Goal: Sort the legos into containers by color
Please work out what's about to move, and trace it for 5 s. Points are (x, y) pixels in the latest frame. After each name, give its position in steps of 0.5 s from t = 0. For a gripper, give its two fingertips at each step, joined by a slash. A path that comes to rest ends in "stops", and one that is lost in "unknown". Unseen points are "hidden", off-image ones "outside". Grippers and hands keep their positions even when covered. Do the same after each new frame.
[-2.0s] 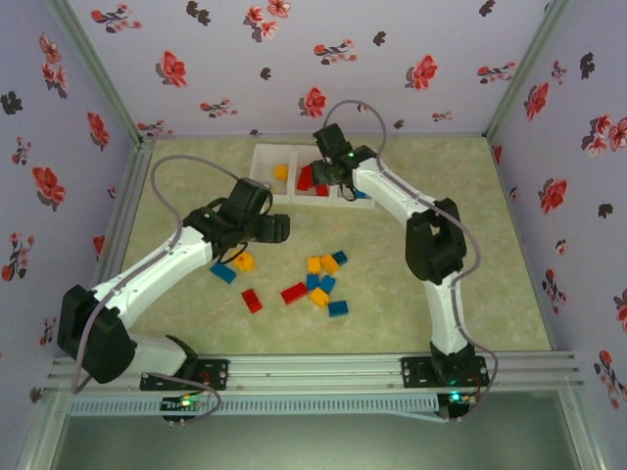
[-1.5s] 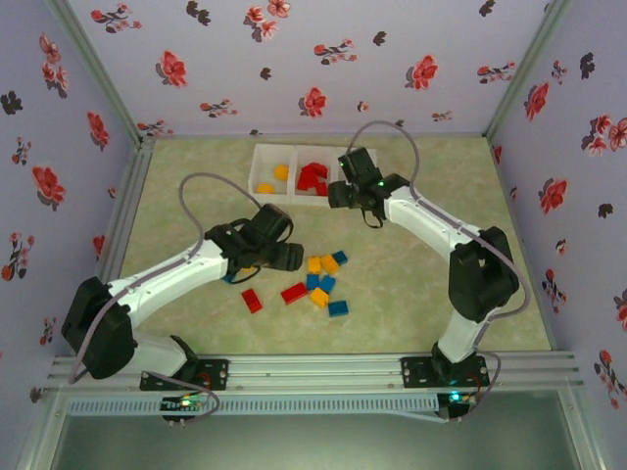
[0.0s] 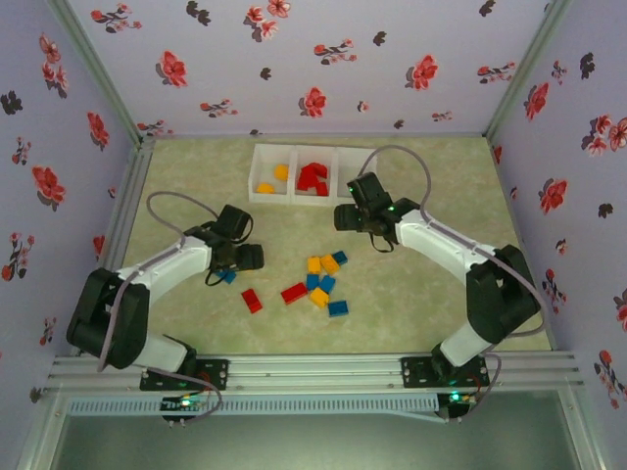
rounded yellow lego piece: hidden (247, 262) (249, 263) (250, 264) (250, 264) (254, 249) (264, 210) (272, 172) (268, 176) hidden (268, 173)
robot's left gripper: (228, 263)/(256, 260) (233, 261)/(256, 259) (244, 252)/(261, 251) (241, 254)/(262, 253) (243, 256)/(260, 255) (247, 251)/(262, 252) (258, 193)/(273, 194) (259, 157)/(281, 157) (251, 161)/(275, 162) (258, 203)/(283, 204) (261, 210)/(286, 210)
robot's right gripper: (342, 218)/(368, 217) (344, 218)/(370, 218) (345, 219)/(371, 218) (347, 220)/(372, 219) (350, 223)/(376, 222) (352, 224)/(378, 223) (355, 225)/(382, 225) (350, 240)/(376, 238) (344, 250)/(369, 247) (341, 256)/(364, 253) (337, 261)/(357, 258)

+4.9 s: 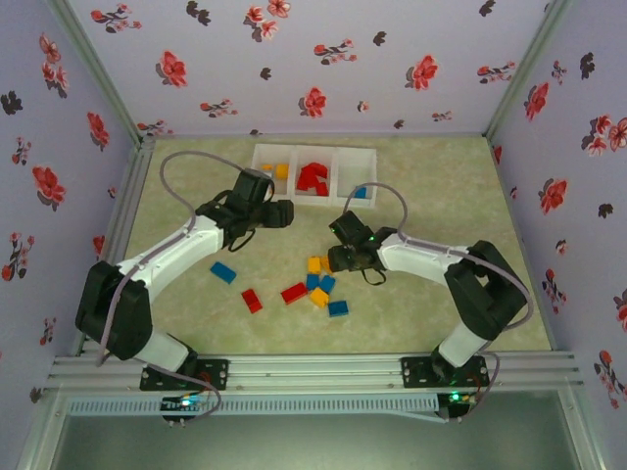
yellow lego brick: (328, 264) (332, 256) (332, 251) stops
long blue lego brick: (223, 272) (223, 272) (223, 272) (223, 272) (223, 272) (223, 272) (223, 272) (223, 272) (223, 272) (222, 273) (227, 253)
robot's left gripper: (261, 209)/(287, 209) (258, 211)/(284, 211) (257, 212)/(283, 212) (256, 210)/(282, 210) (251, 212)/(278, 212) (253, 221)/(280, 222) (227, 243)/(258, 238) (201, 277)/(229, 261) (212, 274)/(233, 260) (215, 276)/(228, 267) (221, 265)/(230, 259)
robot's right gripper: (337, 261)/(358, 258) (342, 254)/(359, 253) (348, 248)/(357, 248) (350, 241)/(359, 241) (353, 193)/(361, 193) (352, 165)/(366, 165) (353, 174)/(374, 175) (347, 200)/(369, 199) (353, 222)/(375, 221) (355, 221)/(377, 220) (361, 218)/(384, 218)

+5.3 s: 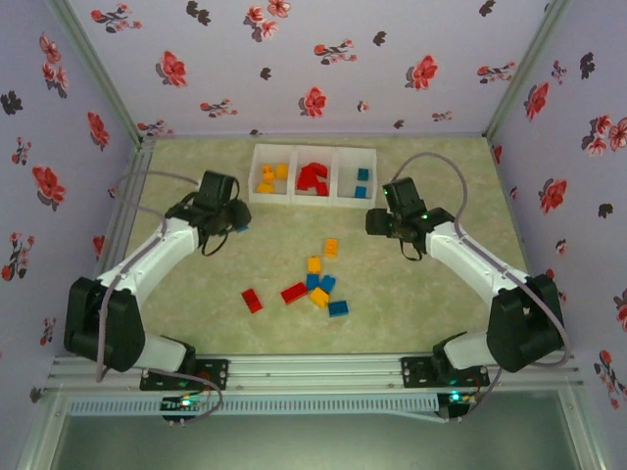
long blue lego brick: (237, 222) (296, 176) (337, 164) (349, 187) stops
robot's left gripper: (234, 219)/(243, 215) (294, 171)/(304, 170) (337, 159)/(345, 159) (342, 155)/(361, 156) (318, 155)/(340, 158) (285, 197)/(307, 199) (276, 197)/(299, 198) (274, 197)/(298, 198) (274, 197)/(298, 198) (268, 201)/(292, 201) (263, 208)/(287, 207)
robot's right gripper: (374, 221)/(397, 222) (380, 223)/(404, 224) (385, 236)/(408, 238) (383, 240)/(407, 242) (365, 247)/(388, 247) (334, 266)/(356, 264) (318, 275)/(341, 277) (317, 281)/(335, 283) (322, 279)/(334, 279) (343, 238)/(353, 238) (359, 175)/(369, 176)

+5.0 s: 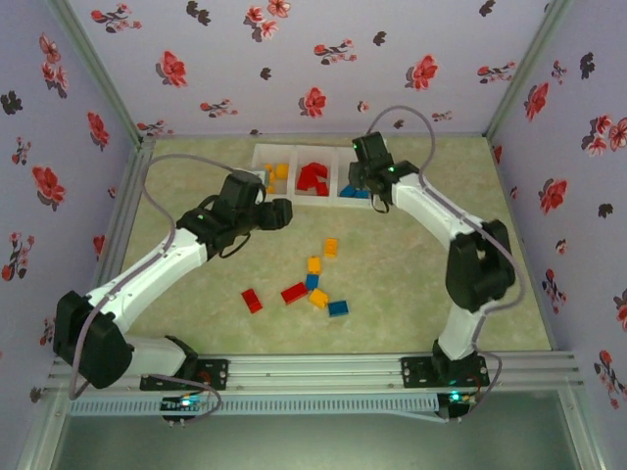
yellow lego brick: (313, 264) (313, 264) (313, 264) hidden hidden hidden (308, 260) hidden hidden hidden (277, 178)
robot's left gripper: (262, 208)/(287, 207) (274, 215)/(299, 216) (289, 236)/(314, 239) (295, 256)/(319, 258) (301, 267)/(321, 268) (308, 265)/(319, 266) (294, 247)/(305, 248) (267, 179)/(278, 179) (270, 175)/(280, 175) (267, 175)/(287, 175) (249, 189)/(270, 187)
robot's right gripper: (359, 175)/(369, 176) (350, 160)/(369, 163) (364, 177)/(385, 180) (365, 196)/(385, 200) (364, 193)/(384, 198) (364, 193)/(384, 198) (365, 206)/(385, 210) (352, 221)/(372, 224) (354, 226)/(374, 229) (349, 232)/(370, 234) (335, 242)/(355, 242)

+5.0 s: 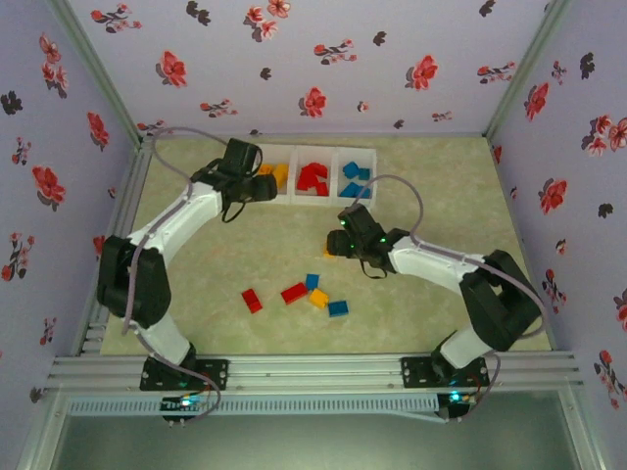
yellow lego brick: (331, 247) hidden hidden hidden hidden hidden hidden (265, 179) (262, 182) stops
robot's left gripper: (248, 190)/(270, 187) (245, 214)/(267, 210) (246, 212)/(268, 209) (247, 214)/(269, 211) (247, 215)/(269, 212) (248, 216)/(269, 213) (249, 219)/(271, 216) (250, 220)/(272, 218) (247, 221)/(270, 219) (270, 255)/(293, 256) (283, 285)/(305, 293)
robot's right gripper: (334, 242)/(354, 242) (324, 244)/(345, 244) (324, 249)/(344, 249) (323, 246)/(339, 245) (326, 246)/(336, 245) (307, 202)/(316, 201) (284, 175)/(294, 174) (264, 157)/(281, 155) (281, 166)/(301, 164) (318, 175)/(341, 173) (334, 196)/(356, 195)

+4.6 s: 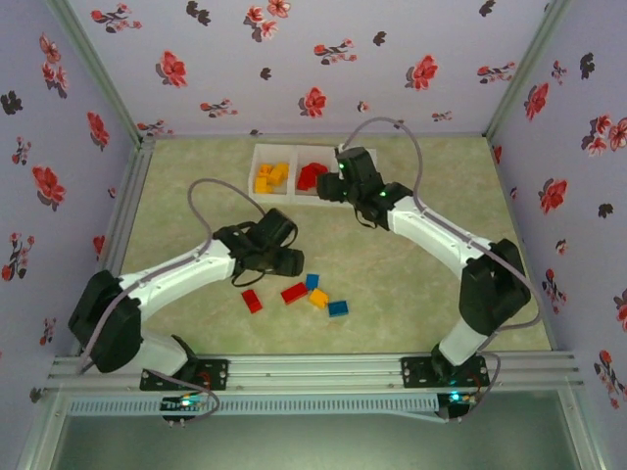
long red lego brick: (294, 293) (294, 293) (294, 293) (294, 294) (297, 258) hidden hidden hidden hidden (313, 178) (313, 177)
robot's left gripper: (274, 261)/(297, 264) (282, 285)/(304, 294) (282, 289)/(302, 299) (290, 290)/(298, 294) (293, 259)/(302, 263) (291, 191)/(301, 193) (300, 152)/(308, 154) (311, 148)/(319, 148) (310, 155)/(330, 155) (301, 154)/(321, 154) (274, 192)/(296, 191)
robot's right gripper: (324, 181)/(346, 179) (334, 196)/(357, 195) (336, 196)/(359, 196) (341, 199)/(364, 199) (352, 206)/(376, 206) (367, 214)/(392, 215) (372, 225)/(396, 226) (372, 229)/(397, 230) (373, 231)/(397, 233) (367, 235)/(391, 235) (342, 258)/(364, 256)

